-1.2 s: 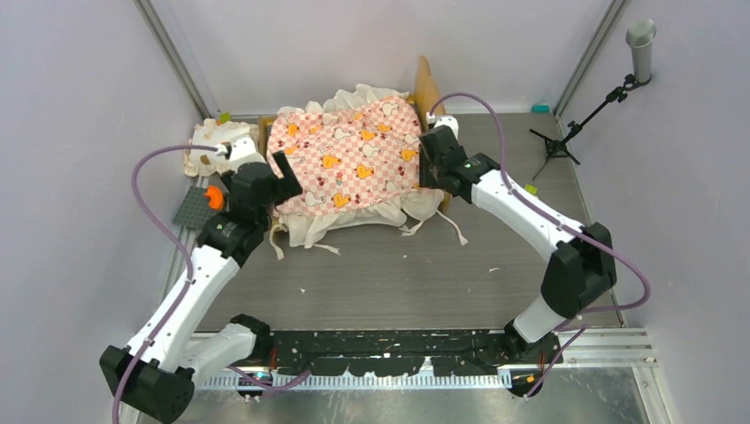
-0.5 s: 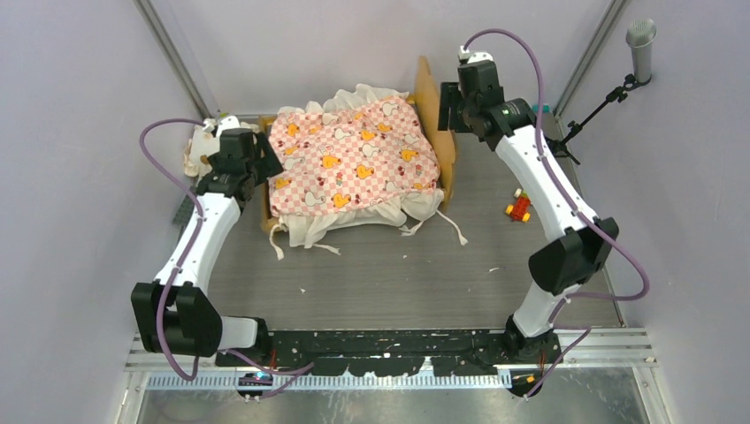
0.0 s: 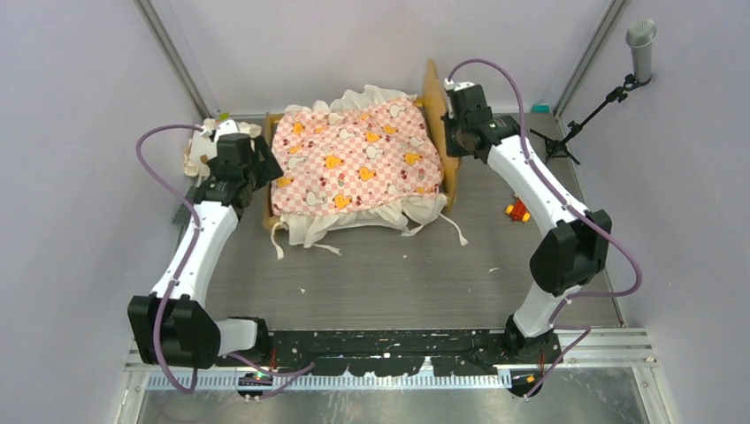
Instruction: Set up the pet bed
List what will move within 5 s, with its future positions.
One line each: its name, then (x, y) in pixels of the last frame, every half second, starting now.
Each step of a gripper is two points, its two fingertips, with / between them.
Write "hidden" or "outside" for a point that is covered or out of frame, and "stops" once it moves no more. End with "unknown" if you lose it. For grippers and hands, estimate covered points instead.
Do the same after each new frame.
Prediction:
wooden pet bed with pink checkered bedding: (360, 162) (400, 174) stops
cream frilled pillow with brown spots: (220, 148) (220, 148) (220, 148) (220, 148) (240, 125) (261, 101) (290, 82) (368, 115) (406, 138) (432, 161) (447, 169)
robot's left gripper: (244, 181)/(274, 167) (218, 176)/(246, 156) (222, 149)/(251, 136) (244, 139)/(272, 144) (224, 149)/(244, 154) (229, 146)/(230, 146) (286, 95)/(288, 94) (361, 140)/(362, 141) (389, 159)/(389, 159) (414, 180)/(415, 181) (422, 176)/(423, 177)
robot's right gripper: (454, 149)/(456, 149) (498, 157)/(519, 156) (498, 146)/(525, 146) (484, 152)/(509, 152) (477, 154)/(501, 154) (478, 155)/(500, 155) (494, 157)/(517, 159) (503, 165)/(526, 168) (487, 160)/(510, 164) (476, 143)/(496, 154) (477, 142)/(495, 156)

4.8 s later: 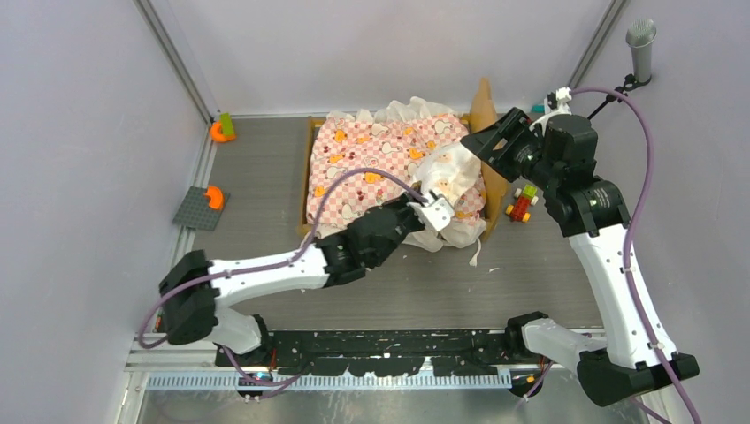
cream frilled pillow with brown spots: (448, 175) (449, 166) (452, 159) (454, 153) stops
robot's left gripper: (419, 187)/(420, 188) (433, 159)/(433, 160) (438, 152)/(439, 153) (447, 155)/(448, 156) (450, 153)/(455, 157) (438, 162)/(457, 178) (418, 146)/(452, 168) (324, 165)/(355, 170) (324, 195)/(331, 195) (302, 177)/(328, 177) (258, 236)/(293, 233)
robot's right gripper: (464, 140)/(481, 153) (507, 147)/(528, 161) (522, 158)/(545, 172) (524, 159)/(547, 173) (525, 163)/(548, 177) (531, 166)/(555, 181) (542, 170)/(567, 184) (525, 178)/(548, 188) (519, 178)/(541, 187) (520, 182)/(543, 191) (519, 221)/(541, 230)

